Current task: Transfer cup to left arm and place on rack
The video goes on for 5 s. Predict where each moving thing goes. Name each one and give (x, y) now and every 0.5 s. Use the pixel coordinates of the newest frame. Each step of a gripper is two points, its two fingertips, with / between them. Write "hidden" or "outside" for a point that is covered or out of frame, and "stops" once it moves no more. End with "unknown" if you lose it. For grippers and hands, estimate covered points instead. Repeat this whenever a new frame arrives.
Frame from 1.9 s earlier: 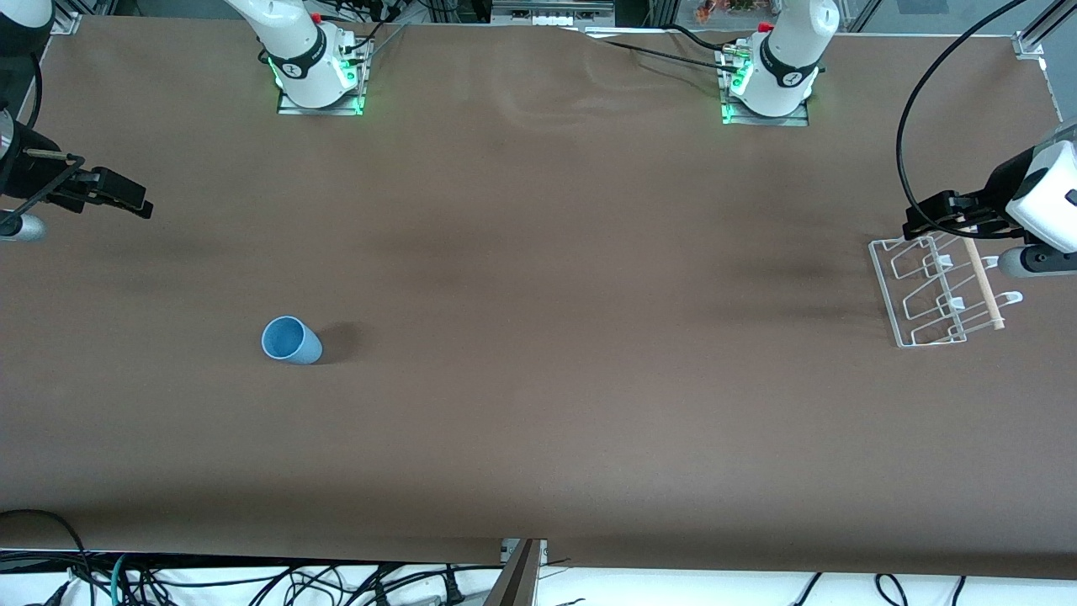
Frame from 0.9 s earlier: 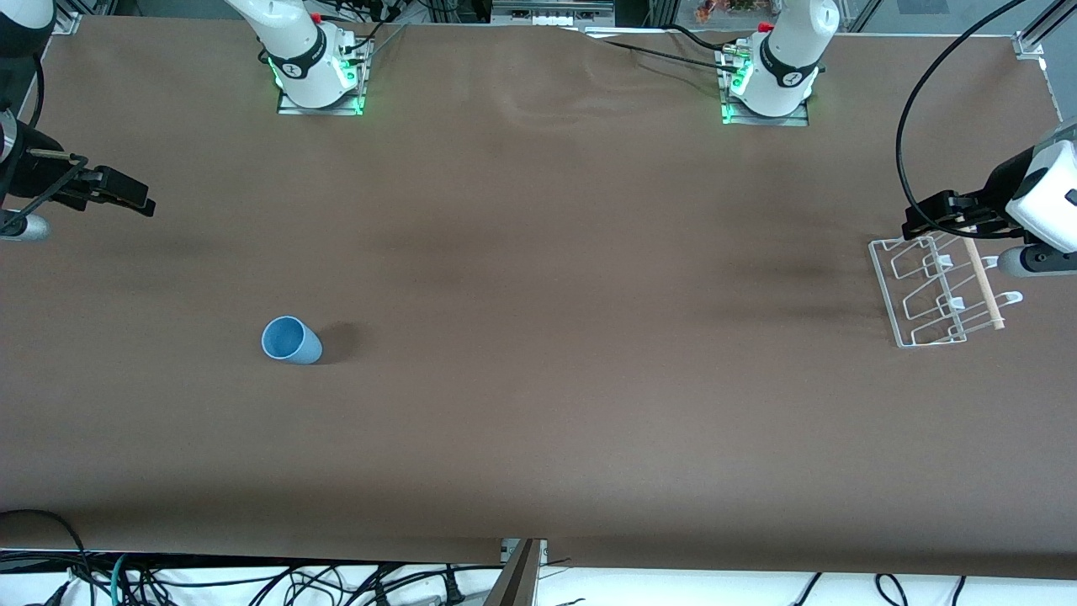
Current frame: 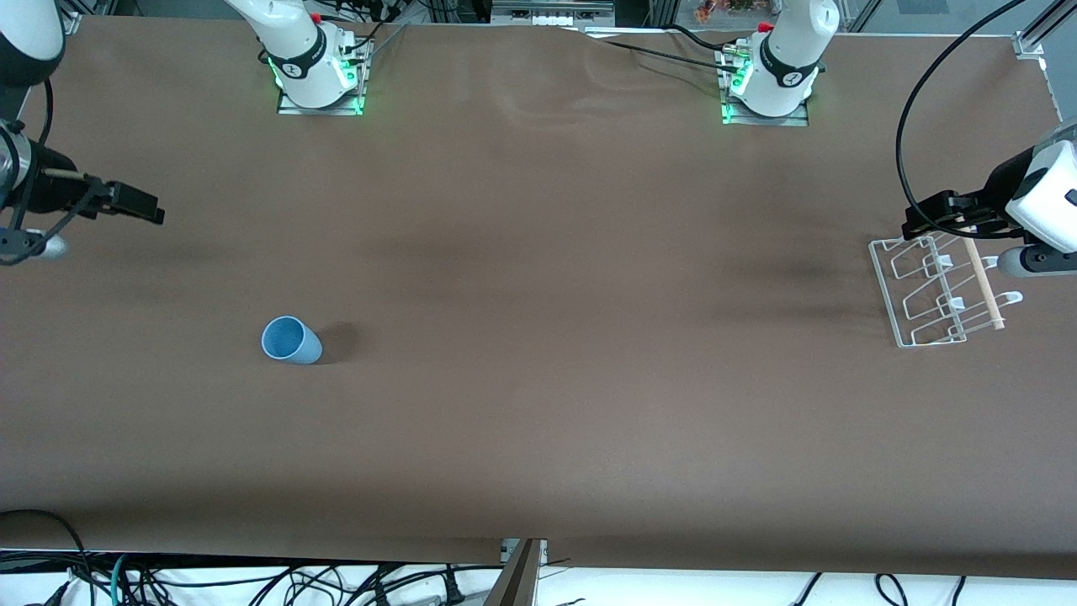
blue cup: (291, 340) (291, 340) (291, 340) (291, 340) (288, 341) (286, 348) (362, 331) (443, 312) (520, 293) (573, 273) (618, 256)
robot's left gripper: (906, 232)/(974, 228) (905, 233)/(973, 229) (906, 237)/(973, 234) (905, 238)/(972, 235) (879, 242)/(943, 241) (826, 225)/(883, 240) (798, 202)/(836, 256) (739, 223)/(758, 289) (660, 230)/(674, 290) (624, 231)/(637, 286) (617, 240)/(630, 293)
robot's right gripper: (98, 212)/(159, 217) (128, 293)/(185, 298) (199, 340)/(250, 341) (228, 340)/(273, 341) (261, 344)/(272, 344) (266, 352)/(269, 352) (290, 336)/(293, 336) (401, 312)/(403, 312) (507, 298)/(509, 298) (584, 276)/(586, 276) (604, 259)/(606, 259)

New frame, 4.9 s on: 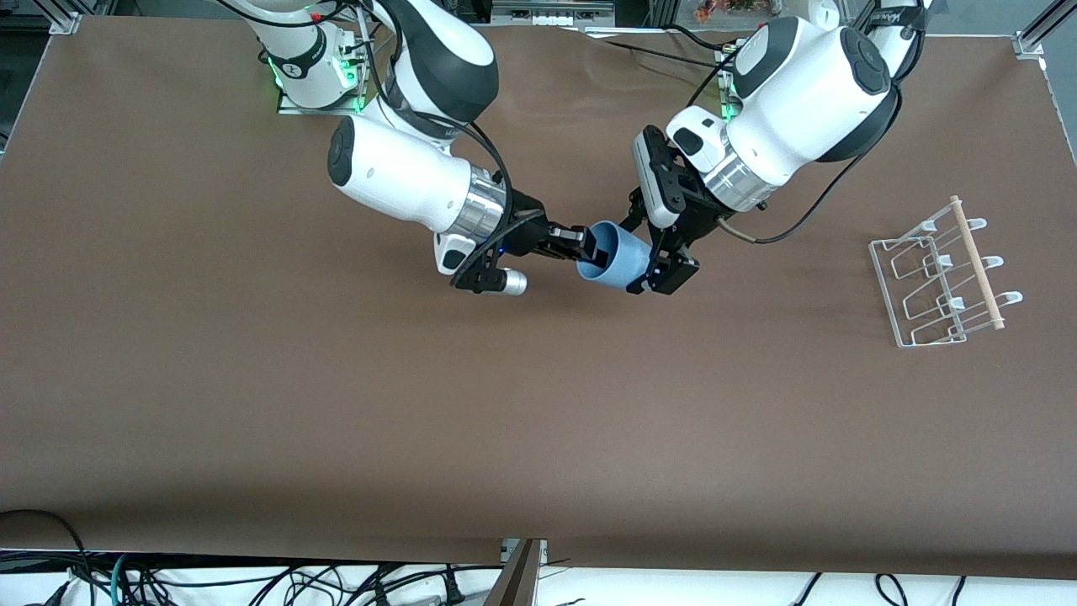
blue cup: (618, 256) (618, 255) (618, 254) (640, 263) (710, 277) (821, 280) (878, 274) hidden (1023, 260) (1002, 264) (986, 266)
robot's left gripper: (618, 237)/(630, 290) (616, 250)/(630, 300) (614, 256)/(627, 297) (620, 257)/(633, 298) (702, 271)/(715, 314) (828, 264)/(841, 306) (952, 231)/(970, 271) (1046, 218)/(1063, 260) (1039, 244)/(1050, 284) (1012, 250)/(1021, 288) (1003, 252)/(1012, 289)
robot's right gripper: (601, 261)/(604, 261) (603, 259)/(605, 259) (602, 259)/(605, 259) (593, 251)/(617, 249) (520, 246)/(567, 242) (353, 257)/(404, 254) (162, 257)/(224, 249) (114, 223)/(183, 216) (90, 210)/(156, 211) (76, 189)/(144, 191) (76, 192)/(142, 197)

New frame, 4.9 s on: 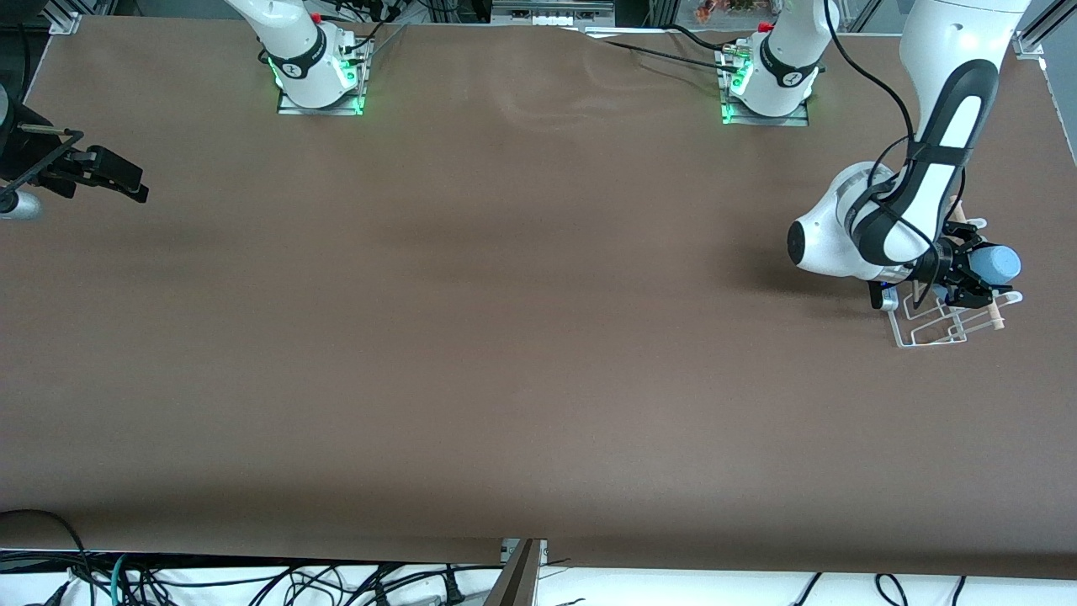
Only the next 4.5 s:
blue cup: (986, 266) (986, 266) (992, 262) (984, 259) (969, 262) hidden hidden (921, 278) stops
robot's left gripper: (1003, 252)/(1011, 289) (1001, 251)/(1011, 288) (1008, 248)/(1016, 286) (1004, 241)/(1011, 278) (987, 247)/(991, 283) (974, 252)/(981, 294) (966, 242)/(1001, 283) (950, 245)/(1018, 274) (910, 228)/(981, 234) (915, 235)/(980, 224)

